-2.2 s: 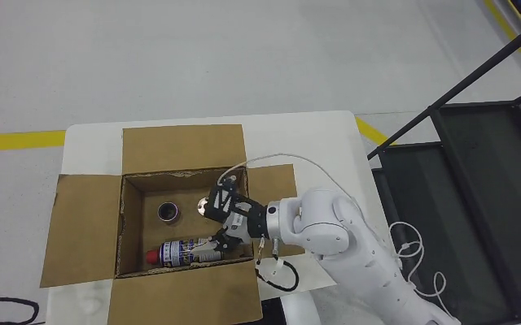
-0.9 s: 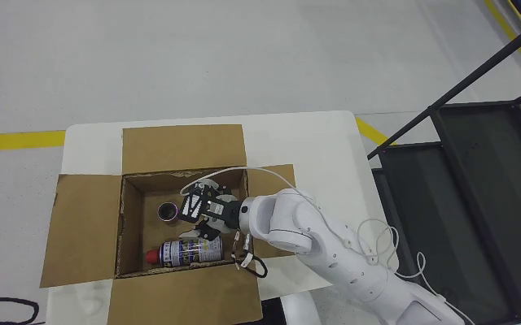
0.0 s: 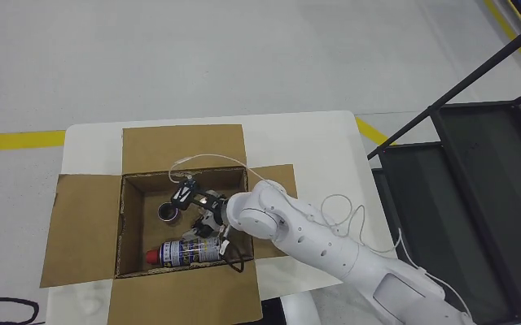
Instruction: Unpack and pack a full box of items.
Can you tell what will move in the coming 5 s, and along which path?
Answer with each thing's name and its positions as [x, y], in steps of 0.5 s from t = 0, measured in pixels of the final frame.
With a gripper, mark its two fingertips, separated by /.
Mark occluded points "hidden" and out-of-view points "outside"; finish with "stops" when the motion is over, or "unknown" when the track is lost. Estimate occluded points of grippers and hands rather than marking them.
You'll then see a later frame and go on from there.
silver metal flange: [208, 206] [208, 206] [208, 206] [207, 205] [206, 205] [204, 205] [200, 206] [197, 206] [190, 204] [198, 196] [223, 191]
robot's right gripper: [184, 241]/[210, 197] [187, 231]/[217, 193] [187, 227]/[216, 193] [194, 219]/[211, 199] [196, 216]/[208, 202] [196, 216]/[207, 203] [195, 218]/[206, 204] [189, 216]/[201, 202] [181, 216]/[193, 199] [184, 209]/[197, 191] [211, 195]/[226, 177]

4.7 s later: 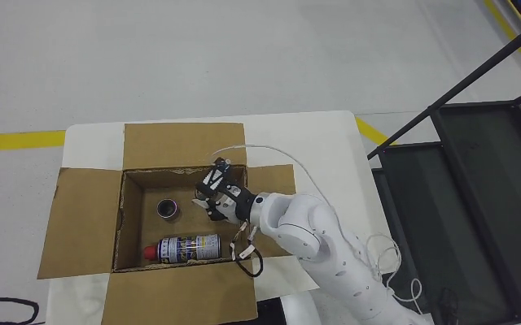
silver metal flange: [204, 193] [236, 189] [267, 186] [287, 193] [303, 201] [303, 204] [301, 206] [301, 206] [301, 206] hidden hidden
robot's right gripper: [192, 203]/[206, 185] [224, 193]/[239, 176] [252, 194]/[267, 181] [272, 198]/[286, 189] [288, 203]/[302, 197] [291, 206]/[305, 202] [288, 208]/[303, 203] [287, 208]/[308, 202] [302, 192]/[323, 186] [284, 179]/[304, 164] [205, 194]/[222, 166]

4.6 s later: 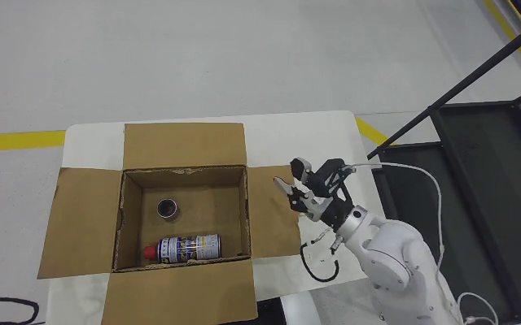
hollow metal cylinder: [168, 210] [168, 210] [168, 210] [168, 210] [168, 210] [168, 210] [168, 210] [168, 210] [166, 208] [164, 206] [160, 202]
robot's right gripper: [269, 183]/[288, 165] [192, 200]/[209, 170] [172, 225]/[188, 188] [171, 235]/[189, 200] [162, 241]/[183, 201] [157, 239]/[181, 194] [154, 233]/[177, 191] [154, 229]/[176, 190] [158, 217]/[166, 201] [155, 217]/[164, 201] [152, 217]/[161, 198]

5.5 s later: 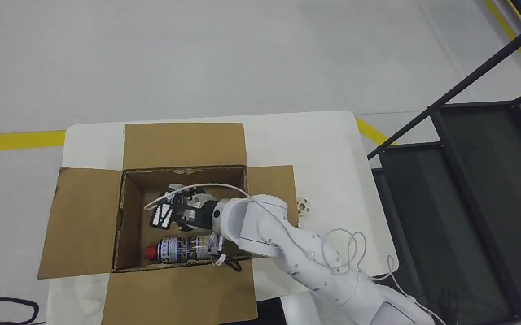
hollow metal cylinder: [169, 199] [211, 186] [249, 182] [284, 183] [309, 189] [311, 196] [311, 199] [313, 192] stops
robot's right gripper: [164, 216]/[171, 195] [198, 198]/[208, 178] [241, 187]/[255, 170] [270, 187]/[285, 174] [293, 192]/[308, 183] [298, 200]/[313, 193] [296, 202]/[311, 196] [301, 189]/[316, 184] stops

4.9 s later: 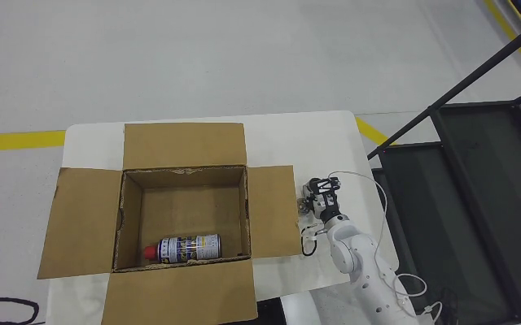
robot's right gripper: [301, 186]/[315, 182] [301, 189]/[319, 184] [299, 190]/[326, 183] [307, 175]/[330, 166] [254, 171]/[260, 165] [190, 174]/[191, 173] [188, 195]/[195, 178] [183, 231]/[199, 176] [193, 253]/[203, 192] [203, 247]/[216, 200] [207, 252]/[219, 210]

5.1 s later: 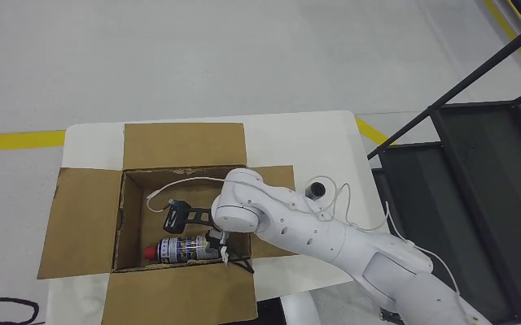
spray can with red cap: [184, 249] [184, 249] [184, 250] [184, 245] [184, 234] [187, 223] [189, 225] [184, 231] [182, 230] [177, 222] [173, 216]
robot's right gripper: [208, 254]/[218, 212] [206, 265]/[214, 221] [208, 262]/[216, 223] [212, 255]/[219, 227] [208, 246]/[216, 218] [210, 234]/[219, 207] [211, 241]/[220, 212] [202, 249]/[211, 210] [196, 247]/[202, 217] [191, 243]/[196, 215] [184, 236]/[192, 208]

